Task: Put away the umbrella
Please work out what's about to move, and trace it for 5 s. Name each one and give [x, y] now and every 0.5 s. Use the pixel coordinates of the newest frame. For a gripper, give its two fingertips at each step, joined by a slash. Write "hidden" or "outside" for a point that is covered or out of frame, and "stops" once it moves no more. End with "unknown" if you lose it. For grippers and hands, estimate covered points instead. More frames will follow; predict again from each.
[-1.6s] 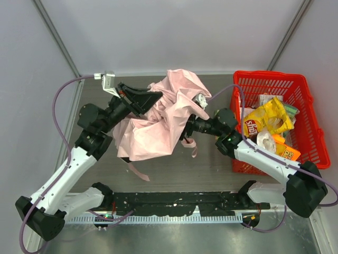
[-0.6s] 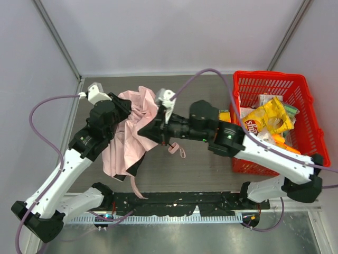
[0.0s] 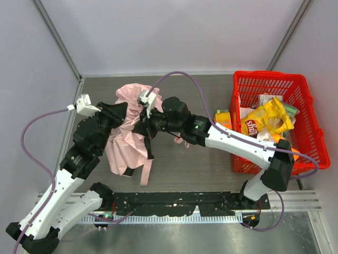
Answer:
pink umbrella: [135, 130] [144, 125] [153, 121] [152, 124] [152, 128] [155, 132] [152, 126] [144, 118] [138, 113] [133, 107] [132, 104]
robot's left gripper: [123, 105]/[126, 103] [136, 101]/[139, 101] [145, 106]/[148, 108] [150, 106]/[153, 108] [150, 113]/[152, 116] [153, 116]/[155, 120] [150, 106]/[152, 107] [125, 97]/[128, 96] [119, 93]/[122, 92] [112, 89]/[116, 87] [109, 88]/[111, 86]
robot's right gripper: [133, 129]/[133, 129] [163, 141]/[167, 128] [176, 109]/[176, 108] [153, 119]/[154, 118] [173, 125]/[184, 109] [159, 138]/[167, 119] [160, 125]/[173, 108] [166, 119]/[177, 114] [159, 118]/[160, 118] [154, 136]/[155, 136] [159, 142]/[163, 136]

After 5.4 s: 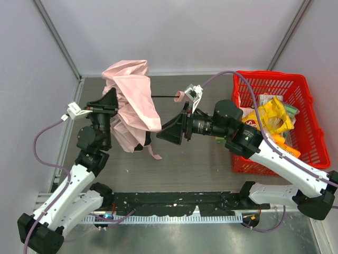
pink umbrella: [133, 105] [134, 105] [137, 103] [142, 114] [146, 128] [149, 137] [150, 134] [150, 132] [150, 133] [149, 136] [151, 132]
robot's left gripper: [110, 90]/[112, 88] [113, 91]/[114, 89] [117, 92]/[116, 89] [135, 98]/[137, 99] [146, 113]/[148, 115] [153, 119]/[154, 123] [149, 127]/[151, 131] [146, 126]/[149, 131] [145, 120]/[148, 125] [144, 117]/[147, 122] [140, 115]/[143, 119]
robot's right gripper: [157, 134]/[162, 127] [146, 126]/[146, 126] [144, 138]/[145, 138] [168, 124]/[179, 109] [159, 124]/[169, 107] [154, 142]/[158, 127] [168, 141]/[177, 124] [173, 82]/[174, 82] [144, 97]/[144, 97] [137, 113]/[138, 112] [177, 97]/[187, 83]

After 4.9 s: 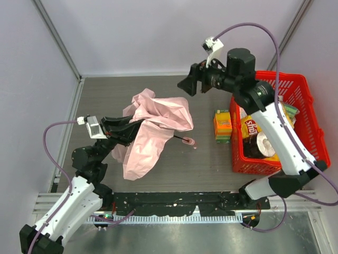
pink umbrella: [151, 131] [151, 133] [150, 135] [151, 139] [149, 141] [147, 147] [141, 161] [148, 150] [153, 145] [152, 152] [155, 149]
robot's left gripper: [141, 115]/[143, 119] [140, 117]/[142, 121] [142, 115]/[144, 118] [148, 116]/[149, 120] [147, 117]/[148, 121] [147, 118]/[148, 122] [115, 105]/[124, 123] [101, 108]/[115, 107] [122, 115]/[135, 113] [142, 125]/[152, 126] [151, 124]/[157, 127]
robot's right gripper: [177, 86]/[189, 77] [163, 124]/[167, 105] [149, 134]/[154, 114] [145, 138]/[148, 119] [142, 141]/[143, 124] [142, 141]/[142, 131] [154, 149]/[154, 148] [157, 130]/[157, 129] [163, 134]/[163, 133] [165, 135]/[166, 134] [167, 133]/[167, 132]

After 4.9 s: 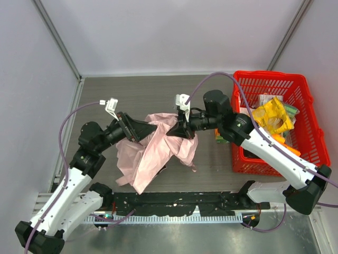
pink umbrella: [155, 149] [157, 148] [158, 148] [159, 149] [151, 154] [149, 153] [160, 132] [165, 114] [168, 106] [166, 103] [163, 105]
robot's left gripper: [151, 124]/[157, 126] [152, 126]/[156, 128] [154, 124]/[156, 125] [152, 129]/[153, 132] [154, 126]/[154, 130] [151, 126]/[151, 136] [98, 109]/[112, 116] [135, 122]/[142, 115] [138, 110]/[136, 102] [136, 102]/[135, 99] [131, 103]/[129, 99]
robot's right gripper: [167, 133]/[167, 132] [165, 130]/[165, 129] [165, 130]/[166, 126] [164, 139]/[167, 128] [150, 148]/[150, 137] [146, 148]/[145, 143] [170, 117]/[174, 113] [171, 98]/[176, 95] [170, 97]/[175, 94] [170, 95]/[175, 91] [168, 98]/[172, 95]

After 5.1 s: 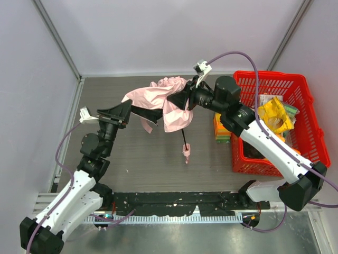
pink umbrella: [163, 105] [162, 104] [163, 110] [180, 77] [182, 82] [171, 116] [169, 132] [168, 138] [166, 144] stops
robot's left gripper: [131, 102]/[130, 99] [128, 111]/[128, 111] [132, 119]/[132, 118] [120, 128]/[126, 124] [106, 141]/[116, 138] [97, 147]/[107, 144] [97, 146]/[108, 140] [114, 151]/[125, 137] [137, 156]/[143, 140] [146, 155]/[150, 139] [147, 153]/[150, 140]
robot's right gripper: [168, 98]/[172, 94] [169, 93]/[174, 90] [168, 103]/[170, 99] [182, 69]/[188, 64] [172, 87]/[174, 81] [162, 140]/[161, 135] [158, 150]/[157, 144] [156, 151]/[157, 148] [155, 157]/[155, 156] [152, 156]/[153, 156] [152, 156]/[153, 155]

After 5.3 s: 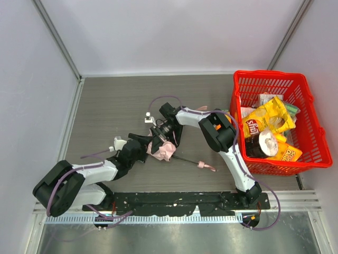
pink umbrella: [166, 145] [166, 145] [165, 145] [164, 143] [164, 141] [163, 142] [162, 144] [161, 144] [159, 143] [157, 141] [155, 139]
robot's left gripper: [148, 151]/[151, 138] [148, 147]/[149, 143] [146, 149]/[147, 144] [144, 151]/[145, 146] [145, 152]/[146, 147] [144, 153]/[145, 147] [142, 156]/[143, 151] [142, 156]/[143, 151] [138, 158]/[140, 147] [130, 158]/[133, 143] [137, 154]/[143, 141]
robot's right gripper: [152, 155]/[153, 154] [152, 154]/[152, 154] [150, 154]/[155, 150] [160, 151]/[168, 137] [154, 158]/[160, 140] [151, 156]/[156, 139] [157, 164]/[162, 147] [151, 158]/[153, 148] [150, 158]/[151, 152] [149, 153]/[151, 148] [148, 151]/[149, 148]

